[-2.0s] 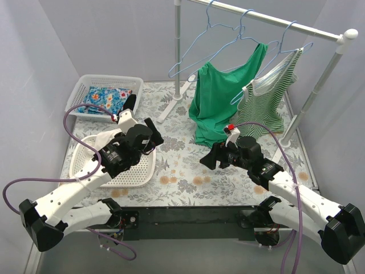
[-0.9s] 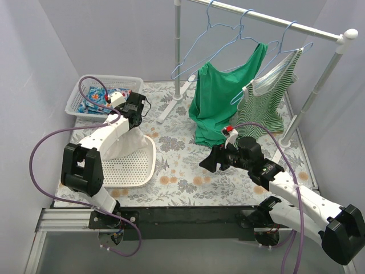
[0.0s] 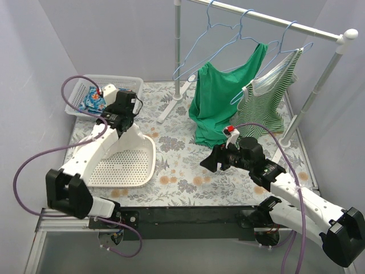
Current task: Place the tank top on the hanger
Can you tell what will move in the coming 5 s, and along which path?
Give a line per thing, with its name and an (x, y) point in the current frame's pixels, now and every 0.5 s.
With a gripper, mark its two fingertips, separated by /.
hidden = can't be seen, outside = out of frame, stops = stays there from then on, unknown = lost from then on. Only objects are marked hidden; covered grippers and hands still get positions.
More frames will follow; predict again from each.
white tank top: (117, 142) (146, 101) (175, 130) (209, 163) (208, 187) (208, 187) (208, 187) (208, 187) (207, 187) (204, 184) (200, 183)
robot's left gripper: (123, 116)/(124, 115) (121, 54)/(122, 54) (181, 101)/(181, 101) (218, 131)/(219, 131) (164, 157)/(173, 156) (209, 167)/(214, 170) (222, 179)/(228, 183) (222, 183)/(226, 186) (218, 180)/(219, 180) (170, 134)/(171, 134) (169, 142)/(170, 142)
robot's right gripper: (201, 162)/(210, 158) (201, 142)/(211, 137) (211, 140)/(223, 136) (222, 143)/(234, 141) (221, 155)/(234, 154) (232, 160)/(247, 163) (242, 156)/(255, 162) (238, 154)/(251, 159) (237, 155)/(250, 160) (230, 160)/(241, 163) (222, 162)/(233, 163)

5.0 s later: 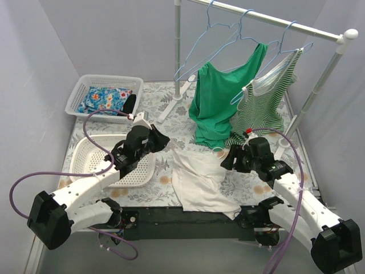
white tank top: (200, 183) (200, 183) (200, 183) (200, 184) (196, 178) (183, 136) (185, 137) (190, 154) (190, 158) stops
robot's left gripper: (168, 138)/(169, 138) (169, 150)/(170, 150) (168, 150)/(169, 150) (167, 155)/(168, 154) (158, 153)/(159, 153) (150, 97)/(151, 97) (157, 89)/(158, 89) (168, 172)/(169, 172) (165, 169)/(174, 168) (163, 80)/(179, 82) (173, 47)/(186, 52)
robot's right gripper: (222, 164)/(233, 165) (217, 157)/(226, 160) (208, 147)/(216, 150) (209, 147)/(213, 150) (216, 143)/(216, 143) (215, 104)/(215, 104) (219, 95)/(219, 95) (219, 174)/(219, 174) (218, 178)/(226, 179) (219, 172)/(228, 173) (217, 176)/(226, 175)

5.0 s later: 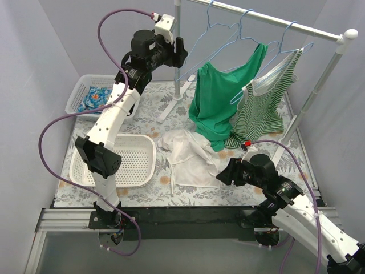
light blue wire hanger: (208, 44) (208, 44) (210, 44) (209, 39) (195, 40) (162, 72) (158, 120) (164, 140) (171, 157) (176, 164) (187, 166)
robot's left gripper: (175, 48)/(188, 53) (182, 50)/(193, 55) (191, 59)/(193, 60) (194, 54)/(195, 55) (177, 58)/(179, 59) (142, 100)/(144, 101) (140, 147)/(141, 148) (147, 158)/(148, 158) (151, 170)/(152, 171) (154, 178)/(155, 178) (161, 173)/(161, 173)
robot's right gripper: (217, 176)/(225, 175) (217, 177)/(225, 177) (219, 177)/(226, 177) (222, 174)/(227, 174) (223, 172)/(229, 172) (224, 170)/(230, 170) (221, 178)/(225, 178) (218, 180)/(222, 179) (223, 178)/(223, 178) (228, 163)/(228, 163) (228, 163)/(228, 163)

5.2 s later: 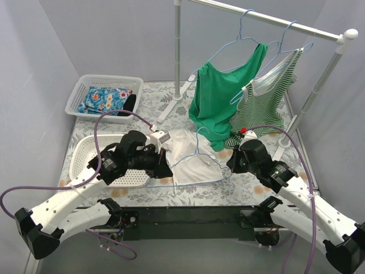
light blue wire hanger: (193, 166) (207, 164) (212, 166) (219, 168) (222, 169) (222, 172) (223, 173) (223, 174) (223, 173) (223, 172) (223, 168)
robot's left gripper: (172, 174)/(173, 175) (189, 174)/(190, 174) (196, 177)/(197, 177) (200, 180)/(201, 181) (202, 180)/(203, 181) (191, 168)/(202, 172) (173, 178)/(179, 178) (176, 188)/(181, 188) (181, 187)/(182, 187) (178, 180)/(179, 179) (174, 174)/(175, 173)
robot's right gripper: (228, 163)/(228, 163) (229, 162)/(229, 162) (227, 162)/(232, 161) (217, 151)/(224, 148) (221, 147)/(221, 146) (222, 146)/(222, 146) (224, 147)/(224, 147) (225, 148)/(225, 148) (225, 147)/(225, 147) (228, 145)/(228, 145) (230, 142)/(230, 142)

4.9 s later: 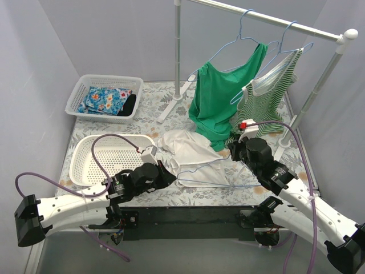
white tank top: (193, 158) (194, 155) (198, 150) (199, 144) (194, 147) (190, 148) (189, 150) (187, 150) (178, 145) (165, 134) (163, 122)
light blue wire hanger: (223, 171) (223, 159) (220, 144) (216, 126) (209, 115) (202, 116) (195, 121) (189, 122) (172, 118) (148, 102) (155, 85)
robot's left gripper: (175, 177)/(176, 177) (179, 164)/(179, 164) (191, 137)/(193, 137) (180, 122)/(189, 124) (179, 99)/(184, 101) (169, 118)/(179, 125) (173, 135)/(181, 141) (174, 142)/(175, 143) (164, 142)/(165, 142) (142, 139)/(143, 140) (138, 115)/(139, 115)
robot's right gripper: (230, 144)/(230, 144) (230, 134)/(230, 134) (221, 111)/(221, 111) (223, 93)/(223, 93) (199, 81)/(199, 81) (198, 82)/(198, 82) (192, 89)/(192, 89) (186, 95)/(187, 95) (179, 118)/(192, 106) (198, 138)/(211, 125) (192, 171)/(202, 160)

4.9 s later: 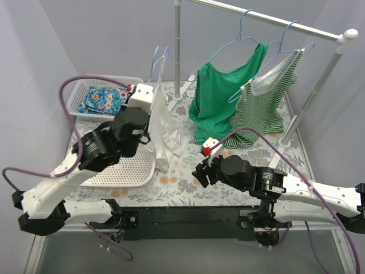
white tank top: (161, 128) (167, 106) (171, 99) (172, 85) (184, 80) (193, 76) (201, 75) stops
light blue wire hanger: (153, 91) (161, 68) (166, 59) (167, 37) (180, 33) (189, 32) (198, 34) (201, 37) stops
robot's left gripper: (140, 113)/(142, 113) (150, 79)/(151, 80) (155, 84)/(156, 84) (154, 59)/(155, 60) (168, 55)/(169, 55) (178, 54)/(179, 54) (189, 55)/(190, 56) (188, 58)/(192, 60) (170, 45)/(191, 53) (148, 97)/(168, 98) (145, 146)/(164, 144)
robot's right gripper: (192, 172)/(202, 162) (189, 181)/(198, 171) (187, 189)/(195, 179) (187, 193)/(194, 183) (188, 195)/(195, 185) (189, 194)/(196, 185) (188, 194)/(196, 184) (187, 194)/(195, 185) (187, 193)/(195, 184) (186, 183)/(196, 174) (191, 170)/(204, 163)

